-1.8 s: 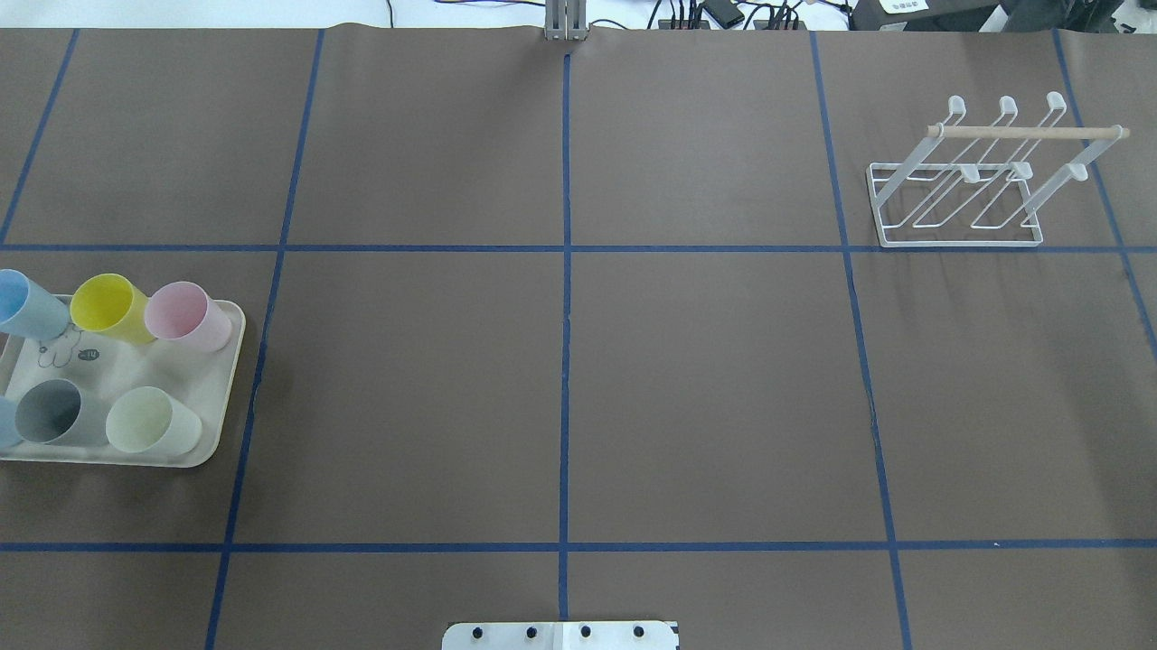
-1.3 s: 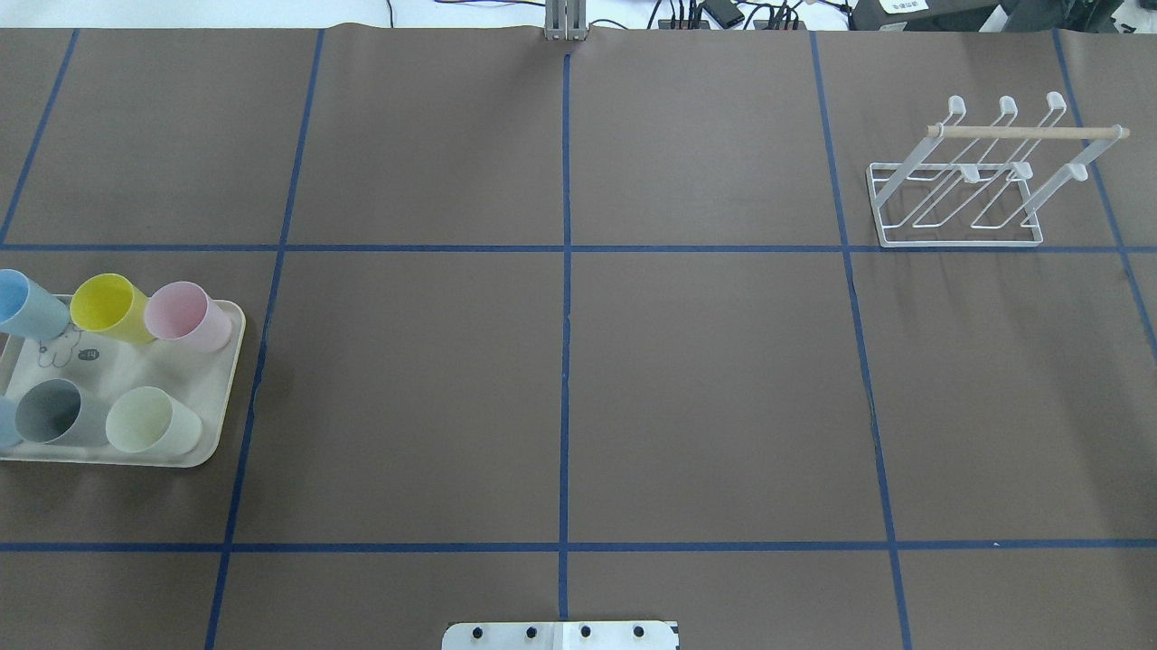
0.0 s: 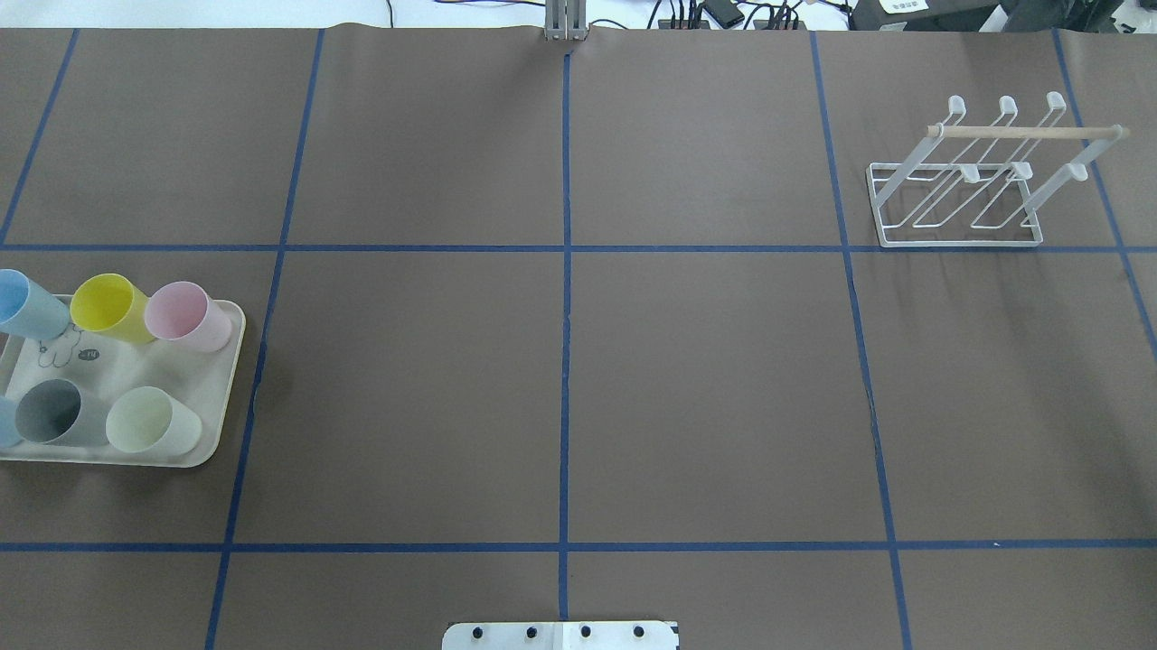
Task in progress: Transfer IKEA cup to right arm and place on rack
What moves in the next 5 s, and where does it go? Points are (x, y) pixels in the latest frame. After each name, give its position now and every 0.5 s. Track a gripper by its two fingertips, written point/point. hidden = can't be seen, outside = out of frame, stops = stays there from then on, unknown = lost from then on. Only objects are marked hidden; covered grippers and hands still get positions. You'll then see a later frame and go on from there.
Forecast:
light blue cup: (25, 305) (25, 305) (25, 305) (25, 305) (25, 305) (25, 305) (25, 305) (22, 299) (16, 287) (10, 275) (3, 238)
robot's right gripper: outside (1023, 212)/(1075, 189) (806, 230)/(860, 207) (682, 280)/(739, 251) (657, 290)/(715, 261) (655, 292)/(713, 263) (656, 293)/(714, 264) (655, 294)/(713, 264) (655, 294)/(713, 264) (634, 290)/(690, 257) (597, 298)/(641, 257)

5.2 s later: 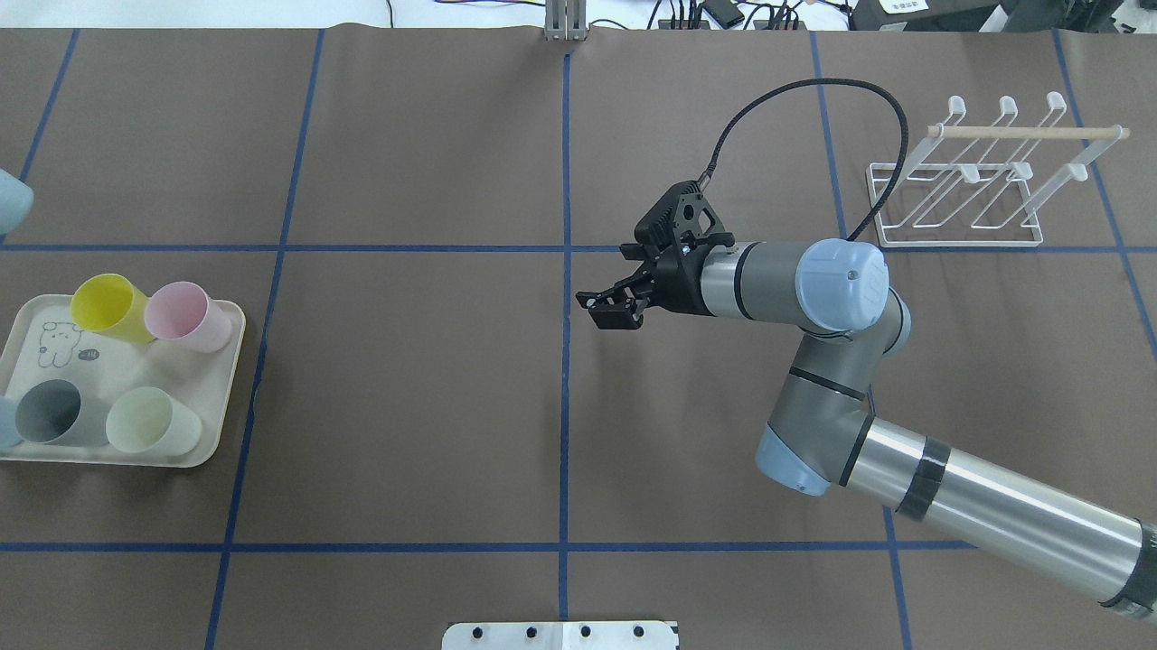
light blue cup: (0, 197) (43, 155) (207, 172) (395, 212) (480, 273) (511, 294) (528, 311) (538, 319) stops
robot's left gripper: outside outside (151, 164)/(151, 163) (348, 219)/(348, 218) (431, 281)/(431, 280) (463, 301)/(464, 300) (485, 322)/(485, 321) (493, 328)/(494, 328) (494, 333)/(495, 332) (494, 334)/(495, 333) (477, 338)/(504, 314)
robot's right gripper: (582, 300)/(621, 255) (566, 302)/(602, 252) (563, 311)/(596, 258) (563, 331)/(593, 276) (551, 360)/(575, 297) (549, 365)/(569, 297) (547, 365)/(567, 296) (544, 366)/(564, 298) (541, 367)/(560, 303) stops

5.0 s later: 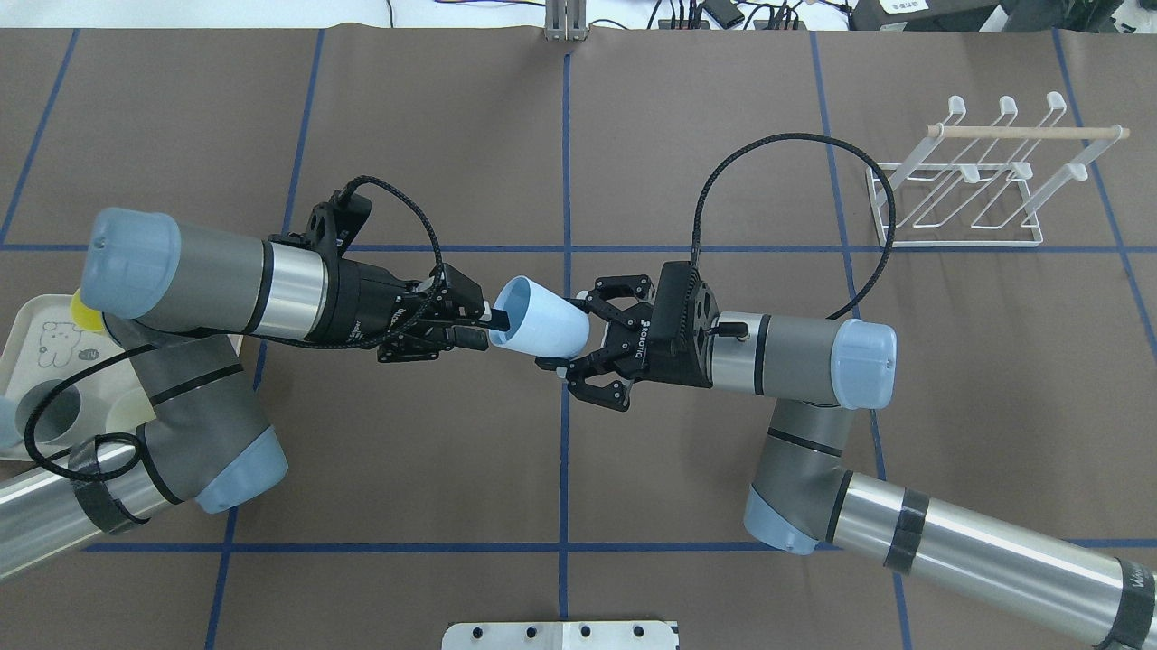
light blue cup: (541, 320) (550, 292) (598, 234) (767, 101) (955, 4) hidden (1030, 14) (1012, 57) (1014, 71) (1018, 73) (1020, 79)
robot's left gripper: (480, 338)/(504, 317) (427, 303)/(471, 261) (335, 258)/(396, 234) (177, 244)/(247, 241) (133, 242)/(205, 243) (135, 244)/(207, 244) stops
robot's right gripper: (539, 360)/(553, 308) (555, 317)/(573, 267) (614, 238)/(634, 185) (784, 124)/(786, 60) outside outside (1073, 19)/outside (1053, 62)/(1017, 27) (1060, 70)/(1023, 35) (1062, 62)/(1021, 29) (1081, 71)/(1040, 39)

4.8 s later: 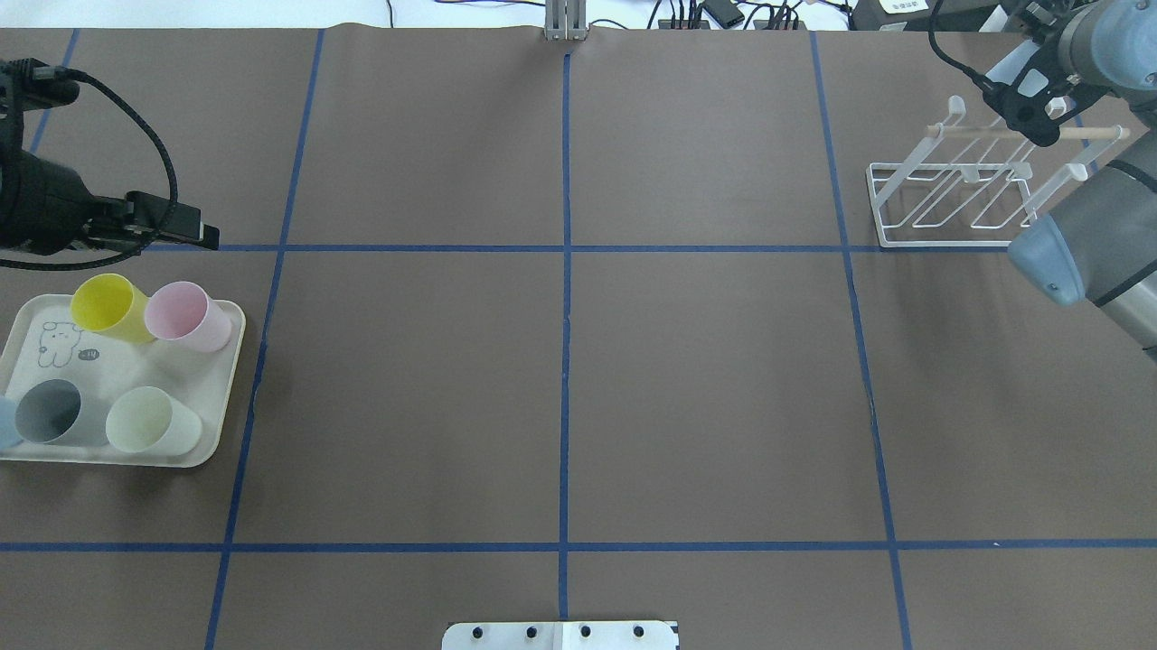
light blue cup: (1021, 74) (1016, 88) (1008, 103) (994, 120) (980, 137) (989, 132) (992, 130) hidden hidden hidden hidden
robot's left gripper: (143, 244)/(214, 241) (142, 244)/(214, 241) (142, 245)/(214, 241) (142, 245)/(213, 242) (139, 245)/(211, 243) (78, 241)/(151, 254) outside/(68, 285) outside/(24, 324) outside/(51, 301) (14, 281)/(75, 284) (32, 284)/(78, 286)
robot's right gripper: (1073, 66)/(1032, 34) (1073, 82)/(1031, 51) (1054, 101)/(1013, 71) (1052, 111)/(1004, 78) (1042, 103)/(986, 61) (1001, 85)/(963, 22) (927, 129)/(931, 50) (804, 222)/(836, 159) (770, 257)/(802, 196) stops

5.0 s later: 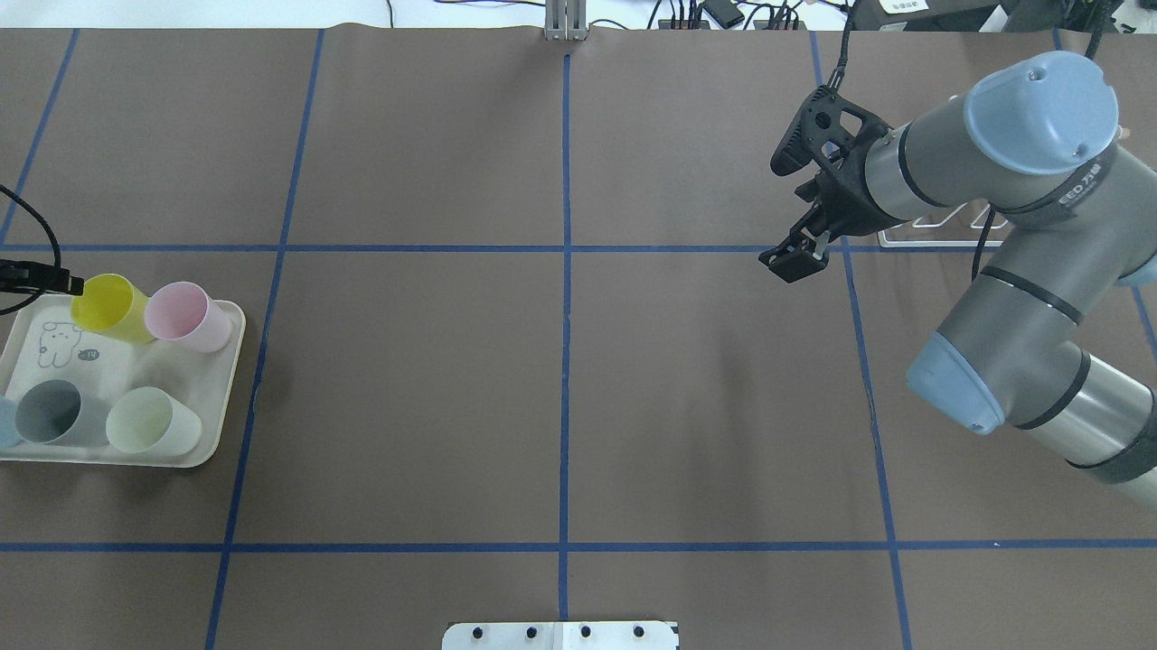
yellow cup: (114, 309) (114, 309) (114, 309) (111, 304) (82, 270) (76, 227) (160, 178) (404, 213) (462, 250) (502, 287) (539, 322)
robot's left gripper: (31, 284)/(77, 286) (51, 296)/(90, 298) (67, 297)/(80, 298) (71, 295)/(72, 295) (39, 262)/(40, 262) (17, 219)/(19, 218) (128, 178)/(129, 177) (353, 219)/(355, 218) (444, 254)/(445, 254) (477, 300)/(478, 299) (491, 325)/(492, 324)
robot's right gripper: (765, 261)/(797, 200) (765, 264)/(797, 203) (766, 265)/(797, 204) (762, 267)/(793, 206) (739, 282)/(766, 219) (691, 302)/(714, 239) (638, 336)/(658, 270) (597, 370)/(619, 303) (569, 382)/(592, 312) (555, 384)/(580, 313) (553, 383)/(578, 313)

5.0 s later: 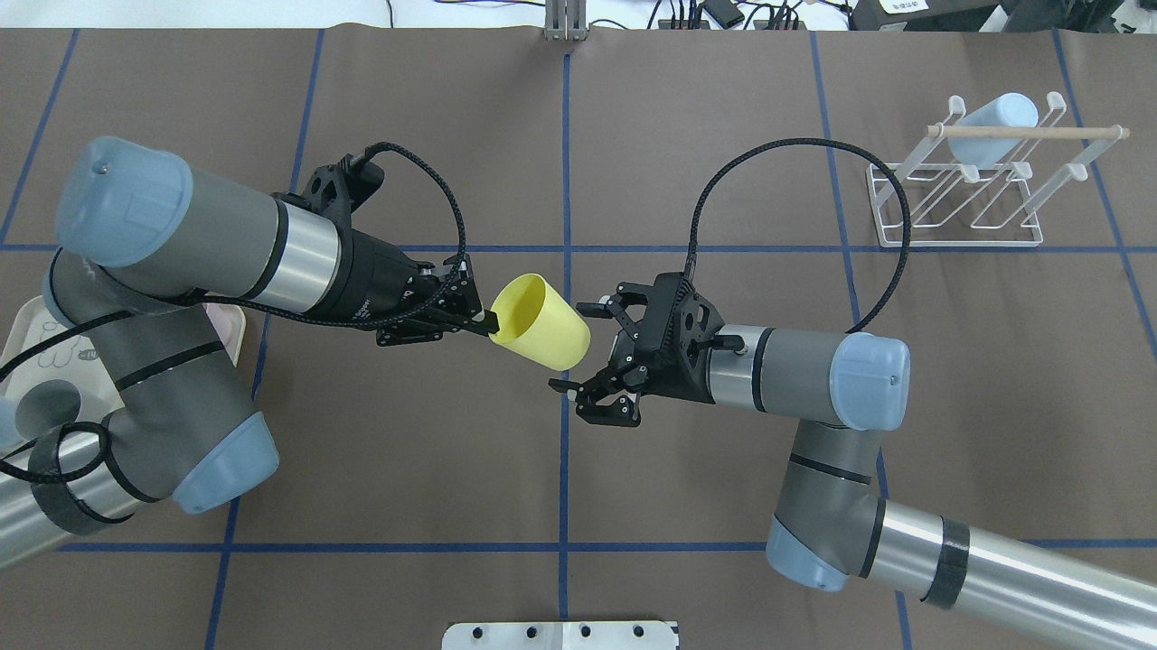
yellow cup: (539, 321) (542, 328) (544, 336) (546, 337) (547, 332) (553, 322) (595, 286) (700, 205) (806, 123) (898, 60) (962, 33)
robot's left gripper: (490, 324)/(491, 323) (494, 332)/(495, 331) (497, 339)/(498, 338) (497, 341)/(499, 340) (498, 341)/(500, 340) (478, 336)/(508, 318) (404, 296)/(465, 263) (264, 254)/(338, 243) (101, 232)/(179, 240) (83, 231)/(161, 241) (86, 234)/(163, 243)
robot's right gripper: (553, 383)/(578, 313) (552, 382)/(577, 310) (547, 392)/(572, 320) (541, 389)/(564, 324) (541, 377)/(560, 325) (547, 368)/(567, 318) (591, 311)/(613, 264) (672, 250)/(689, 197) (816, 154)/(811, 95) (967, 35)/outside (1007, 22)/outside

